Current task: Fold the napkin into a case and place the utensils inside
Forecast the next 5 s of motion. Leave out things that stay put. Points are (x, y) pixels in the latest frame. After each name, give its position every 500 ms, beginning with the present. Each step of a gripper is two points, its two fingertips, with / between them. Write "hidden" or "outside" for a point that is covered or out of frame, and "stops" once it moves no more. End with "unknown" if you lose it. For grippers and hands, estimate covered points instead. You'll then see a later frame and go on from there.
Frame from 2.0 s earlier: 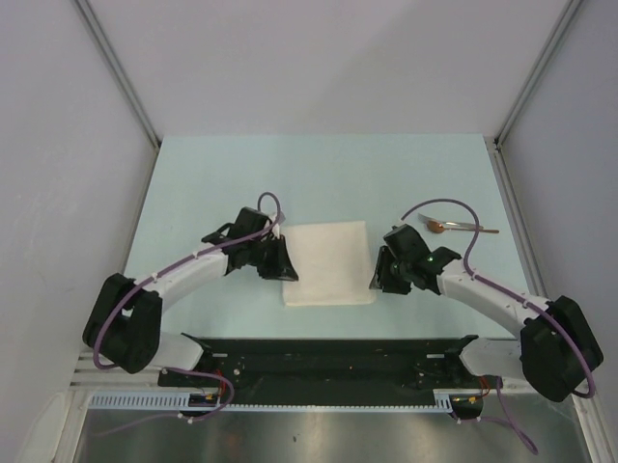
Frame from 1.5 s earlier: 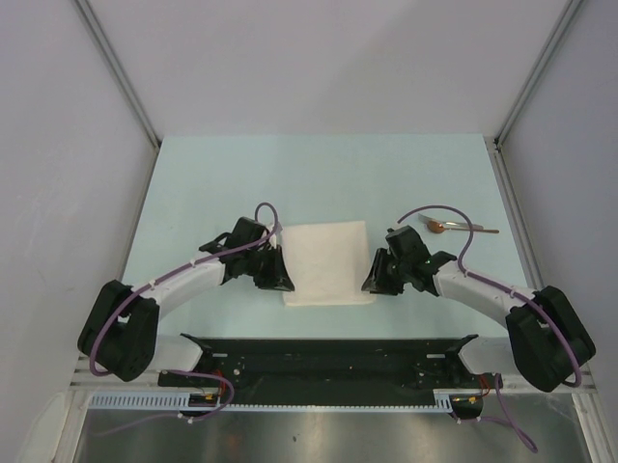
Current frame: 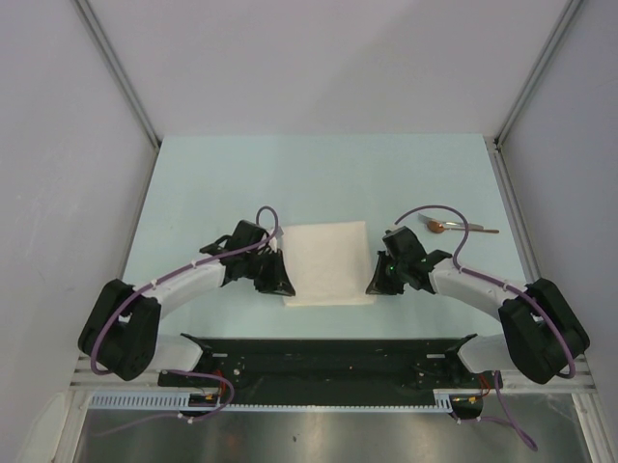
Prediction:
robot's left gripper: (293, 293)/(294, 293) (290, 302)/(291, 301) (287, 310)/(288, 309) (298, 283)/(299, 283) (290, 306)/(290, 306) (294, 288)/(295, 288) (286, 253)/(286, 253) (295, 234)/(295, 234) (288, 239)/(288, 239) stops
robot's right gripper: (368, 291)/(368, 291) (370, 290)/(370, 290) (369, 293)/(369, 293) (370, 292)/(370, 292) (370, 292)/(370, 292) (371, 289)/(371, 289) (369, 285)/(381, 287) (322, 258)/(327, 258) (278, 256)/(278, 256) (277, 260)/(277, 260) (277, 269)/(277, 269)

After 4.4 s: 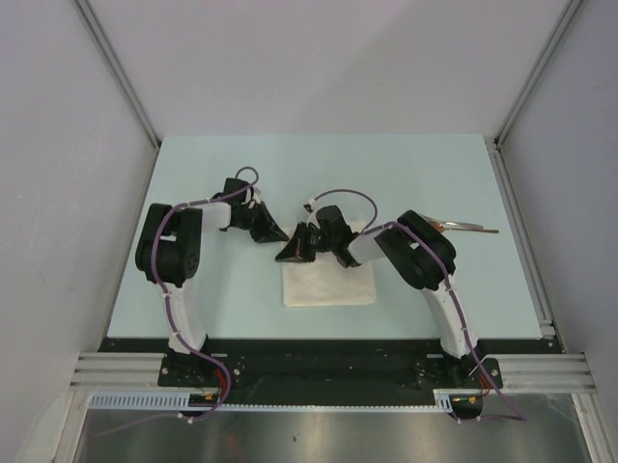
robot's left gripper: (288, 239)/(288, 239) (288, 239)/(288, 239) (288, 239)/(288, 239) (288, 239)/(288, 239) (289, 231)/(296, 227) (290, 263)/(295, 262) (290, 263)/(295, 262) (290, 263)/(294, 262) (289, 263)/(293, 262) (285, 264)/(288, 263) (278, 291)/(279, 291)
robot's right gripper: (277, 259)/(277, 259) (277, 268)/(277, 268) (281, 289)/(281, 289) (284, 307)/(284, 307) (334, 275)/(347, 280) (367, 292)/(377, 296) (369, 293)/(374, 295) (366, 294)/(370, 296) (362, 291)/(362, 291) (335, 266)/(335, 266) (307, 245)/(307, 245)

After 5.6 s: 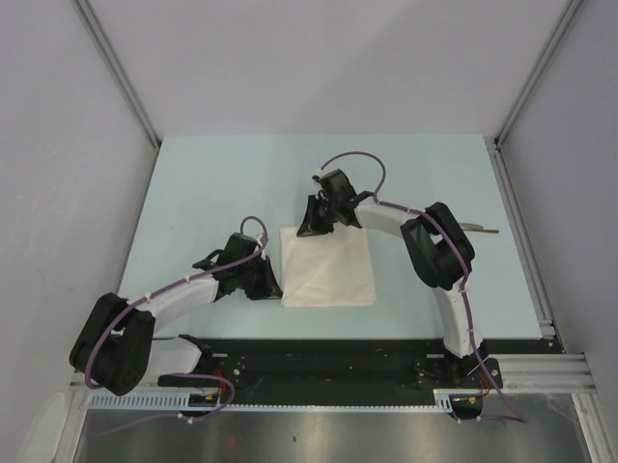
robot's left gripper: (282, 296)/(283, 296) (282, 296)/(283, 296) (281, 296)/(282, 296) (286, 294)/(288, 294) (283, 305)/(284, 305) (279, 304)/(281, 304) (290, 239)/(297, 238) (286, 229)/(293, 230) (287, 234)/(294, 235) (290, 237)/(291, 237) (282, 233)/(282, 233)
robot's right gripper: (299, 235)/(299, 235) (294, 234)/(296, 235) (293, 229)/(304, 231) (343, 228)/(347, 230) (347, 231)/(348, 231) (345, 229)/(346, 230) (345, 226)/(347, 227) (351, 244)/(353, 245) (352, 245)/(354, 246) (351, 246)/(353, 246) (343, 233)/(346, 234)

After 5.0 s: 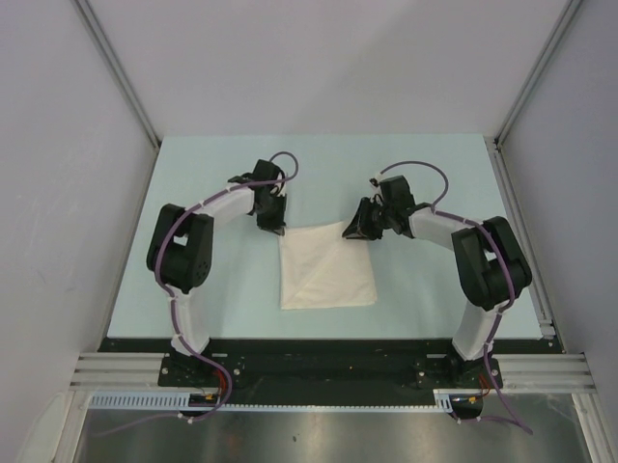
robot's left gripper: (283, 234)/(283, 234) (285, 231)/(287, 231) (268, 240)/(275, 240) (279, 261)/(284, 260) (295, 243)/(296, 243) (294, 246)/(294, 246) (293, 245)/(294, 244) (293, 243)/(294, 243) (280, 230)/(285, 228) (218, 213)/(226, 205) (221, 224)/(229, 217)
robot's right gripper: (344, 235)/(346, 236) (341, 224)/(344, 225) (347, 224)/(350, 225) (324, 235)/(329, 237) (285, 276)/(287, 276) (281, 290)/(283, 290) (281, 294)/(283, 294) (279, 303)/(282, 303) (280, 299)/(286, 298) (268, 261)/(292, 258) (283, 270)/(295, 267)

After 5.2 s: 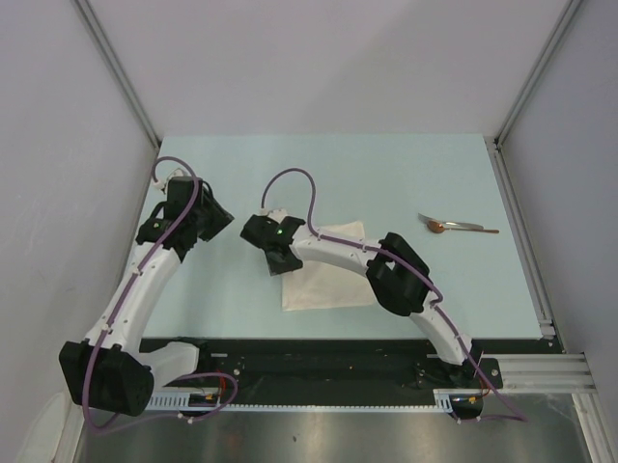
robot's left gripper: (223, 225)/(231, 217) (226, 226)/(234, 219) (232, 225)/(240, 219) (240, 218)/(248, 213) (271, 235)/(284, 226) (283, 246)/(303, 233) (284, 247)/(294, 241) (284, 252)/(288, 250) (271, 250)/(286, 243) (278, 238)/(285, 235) (280, 244)/(286, 243)
robot's right gripper: (282, 271)/(293, 268) (280, 274)/(291, 271) (288, 270)/(288, 270) (302, 255)/(302, 255) (296, 258)/(296, 258) (295, 259)/(295, 259) (288, 272)/(288, 272) (291, 276)/(292, 275) (296, 275)/(306, 273) (318, 266)/(329, 265) (317, 266)/(328, 266)

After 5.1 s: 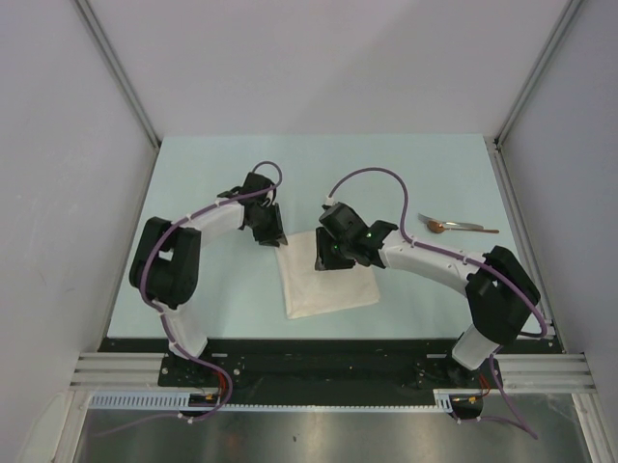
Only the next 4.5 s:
robot's left gripper: (280, 245)/(286, 243) (283, 241)/(283, 241) (277, 237)/(277, 237) (277, 238)/(277, 238) (277, 239)/(277, 239) (276, 239)/(276, 239) (275, 239)/(275, 239) (275, 240)/(275, 240) (274, 239)/(274, 239) (258, 243)/(283, 232)
robot's right gripper: (317, 267)/(328, 266) (316, 269)/(327, 269) (303, 276)/(314, 274) (278, 292)/(289, 288) (287, 306)/(298, 301) (286, 306)/(298, 299) (284, 307)/(294, 301) (288, 311)/(296, 306) (295, 308)/(296, 307) (297, 304)/(297, 304)

